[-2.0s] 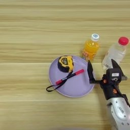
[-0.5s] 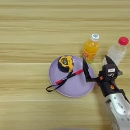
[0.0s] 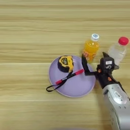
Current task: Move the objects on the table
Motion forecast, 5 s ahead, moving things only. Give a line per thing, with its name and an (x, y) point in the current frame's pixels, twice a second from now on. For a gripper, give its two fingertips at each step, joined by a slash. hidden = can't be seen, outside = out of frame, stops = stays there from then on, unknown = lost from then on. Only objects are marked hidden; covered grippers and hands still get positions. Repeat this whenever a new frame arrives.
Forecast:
orange juice bottle: (91, 49) (91, 49) (91, 49) (91, 49) (91, 49) (91, 44) (85, 35) (59, 41) (39, 51) (34, 57) (34, 59)
black robot gripper: (82, 54)/(103, 52) (80, 49)/(100, 47) (79, 47)/(98, 46) (81, 47)/(97, 46) (82, 47)/(96, 46) (81, 43)/(96, 42) (75, 35)/(90, 34) (48, 43)/(63, 39) (29, 56)/(43, 49) (25, 62)/(38, 54) (25, 64)/(37, 56)

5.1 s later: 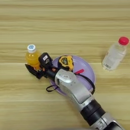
black robot gripper: (25, 64)/(37, 56) (21, 62)/(36, 49) (19, 61)/(36, 47) (28, 63)/(44, 49) (45, 62)/(62, 50) (57, 59)/(75, 50) (58, 63)/(76, 55) (58, 65)/(75, 58) (58, 65)/(74, 58) (58, 65)/(73, 58) (58, 64)/(72, 58)

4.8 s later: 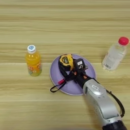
yellow and black tape measure: (66, 63) (66, 63) (66, 61) (67, 58) (71, 50) (76, 41) (83, 32) (94, 35) (106, 47) (120, 56) (128, 65)
black robot gripper: (58, 64)/(72, 58) (58, 64)/(72, 58) (58, 63)/(72, 57) (59, 59)/(73, 54) (63, 52)/(78, 47) (67, 43)/(83, 38) (73, 34)/(91, 30) (83, 37)/(103, 33) (95, 49)/(116, 44) (108, 58)/(128, 54) (124, 67)/(129, 63)

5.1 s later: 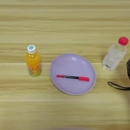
yellow and black tape measure: (129, 67) (129, 70) (129, 72) stops
black robot gripper: (127, 68)/(129, 64) (125, 72)/(129, 67) (122, 74)/(129, 69) (122, 73)/(129, 69) (122, 73)/(129, 68) (117, 72)/(129, 67) (107, 71)/(125, 65) (97, 71)/(117, 62) (86, 71)/(102, 59) (77, 75)/(90, 61) (73, 81)/(85, 65)

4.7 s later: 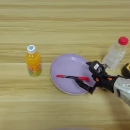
red and black marker: (73, 78) (73, 78) (73, 78) (73, 78) (73, 77) (73, 75) (74, 73) (74, 71) (81, 65) (94, 61) (100, 63)
black robot gripper: (74, 79)/(86, 63) (72, 82)/(84, 67) (71, 83)/(82, 67) (71, 82)/(80, 69) (73, 80)/(80, 71) (75, 77)/(79, 73) (77, 76)/(78, 74) (77, 75)/(79, 73) (84, 70)/(85, 68) (96, 67)/(98, 65) (101, 68)/(103, 66)

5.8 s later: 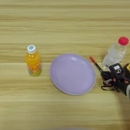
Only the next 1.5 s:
black robot gripper: (101, 73)/(103, 71) (102, 72)/(106, 69) (102, 71)/(111, 65) (99, 72)/(112, 65)

